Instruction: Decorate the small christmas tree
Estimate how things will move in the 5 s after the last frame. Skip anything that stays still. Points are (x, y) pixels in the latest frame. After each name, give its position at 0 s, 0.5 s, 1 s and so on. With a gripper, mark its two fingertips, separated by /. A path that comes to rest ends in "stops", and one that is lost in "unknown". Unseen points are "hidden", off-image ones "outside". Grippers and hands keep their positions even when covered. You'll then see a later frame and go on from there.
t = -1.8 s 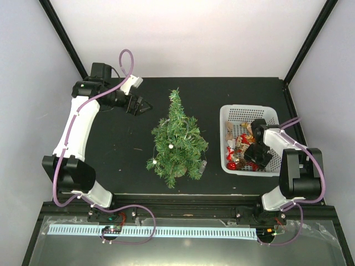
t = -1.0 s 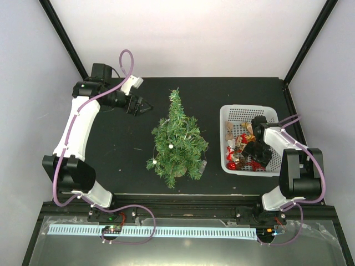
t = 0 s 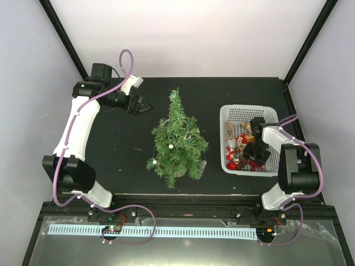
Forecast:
red star tree topper: (256, 163) (256, 163) (256, 163) (254, 162) (252, 156) (253, 156) (252, 156) (252, 153) stops
robot's right gripper: (248, 160)/(256, 165) (250, 152)/(258, 157) (255, 156)/(265, 161) (248, 164)/(259, 171) (242, 133)/(250, 139) (252, 152)/(261, 157) (249, 157)/(262, 165) (249, 151)/(258, 157) (254, 139)/(260, 144) (256, 153)/(259, 155) (257, 155)/(260, 157)

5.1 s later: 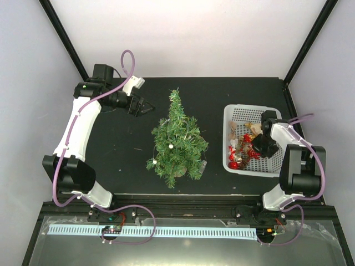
robot's right gripper: (258, 153)/(261, 156) (261, 153)/(266, 158) (259, 152)/(265, 157) (254, 145)/(264, 153) (253, 144)/(261, 151) (255, 146)/(258, 149) (257, 146)/(260, 149) (266, 136)/(269, 138) (269, 136)/(273, 139) (260, 144)/(265, 148) (263, 145)/(266, 149)

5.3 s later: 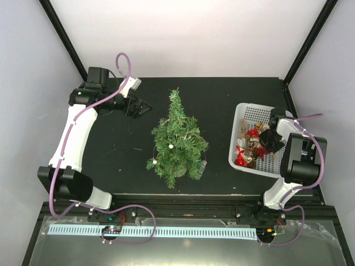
robot's left gripper: (138, 100)/(151, 108) (138, 100)/(151, 108) (137, 98)/(150, 107) (137, 97)/(150, 107) (137, 97)/(150, 107) (137, 97)/(150, 107) (135, 92)/(149, 102) stops
robot's right gripper: (264, 147)/(267, 151) (264, 147)/(267, 150) (266, 149)/(268, 151) (263, 148)/(267, 152) (258, 151)/(263, 155) (259, 151)/(262, 153) (271, 135)/(274, 137) (259, 150)/(264, 154) (258, 152)/(262, 156) (259, 153)/(263, 156) (261, 152)/(264, 154)

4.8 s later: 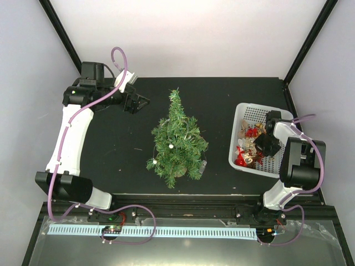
red star tree topper: (259, 156) (261, 156) (261, 155) (261, 155) (261, 155) (261, 156) (264, 152) (269, 148) (265, 139) (254, 125) (236, 117)
robot's left gripper: (135, 91)/(149, 102) (135, 91)/(149, 102) (135, 91)/(149, 102) (135, 91)/(149, 102) (135, 91)/(149, 102) (135, 91)/(149, 102) (135, 91)/(149, 102) (134, 89)/(148, 100) (128, 76)/(143, 91) (113, 64)/(132, 98) (130, 76)/(141, 116)
robot's right gripper: (260, 152)/(263, 155) (264, 148)/(267, 150) (266, 146)/(268, 148) (263, 148)/(265, 150) (261, 151)/(264, 153) (262, 152)/(264, 153) (267, 146)/(269, 147) (275, 140)/(276, 141) (271, 134)/(272, 135) (263, 113)/(265, 115) (241, 104)/(242, 105)

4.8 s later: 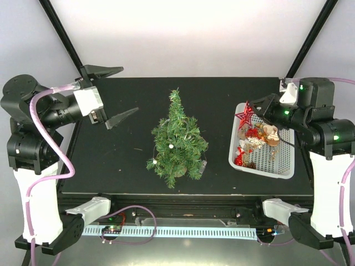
red star tree topper: (246, 116) (217, 119) (215, 136) (213, 152) (213, 157) (210, 161) (212, 164) (214, 164) (220, 158) (208, 126) (186, 90)
robot's left gripper: (122, 69)/(137, 107) (156, 109)/(157, 142) (181, 143)/(174, 153) (194, 158)/(187, 161) (206, 166)/(198, 167) (213, 167)/(205, 167) (211, 167)/(211, 167) (211, 166)/(211, 166) (217, 160)/(217, 160) (208, 137)/(208, 137) (183, 94)/(183, 94)
robot's right gripper: (251, 105)/(252, 106) (218, 104)/(220, 105) (209, 121)/(211, 122) (213, 139)/(214, 140) (211, 145)/(213, 145) (208, 150)/(210, 151) (209, 151)/(211, 152) (207, 149)/(213, 151) (217, 144)/(231, 148) (247, 134)/(262, 140) (244, 146)/(259, 149)

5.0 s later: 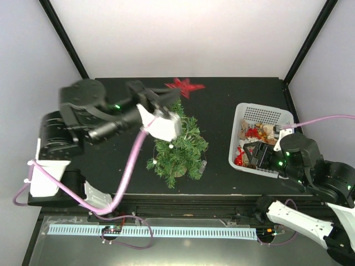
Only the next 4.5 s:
red star tree topper: (185, 87) (144, 87) (158, 99) (155, 63) (163, 62) (172, 72) (172, 75) (170, 76) stops
robot's left gripper: (179, 90)/(179, 90) (137, 88)/(137, 88) (150, 97)/(150, 97) (150, 53)/(150, 53) (158, 60)/(158, 60) (167, 71)/(167, 71) (166, 72)/(166, 72) (162, 74)/(162, 74) (163, 74)/(163, 74) (164, 75)/(164, 75)
robot's right gripper: (244, 146)/(258, 149) (216, 119)/(227, 119) (211, 95)/(219, 88) (208, 102)/(216, 98) (205, 110)/(213, 108) (205, 112)/(213, 111) (208, 115)/(215, 114) (208, 116)/(215, 115) stops

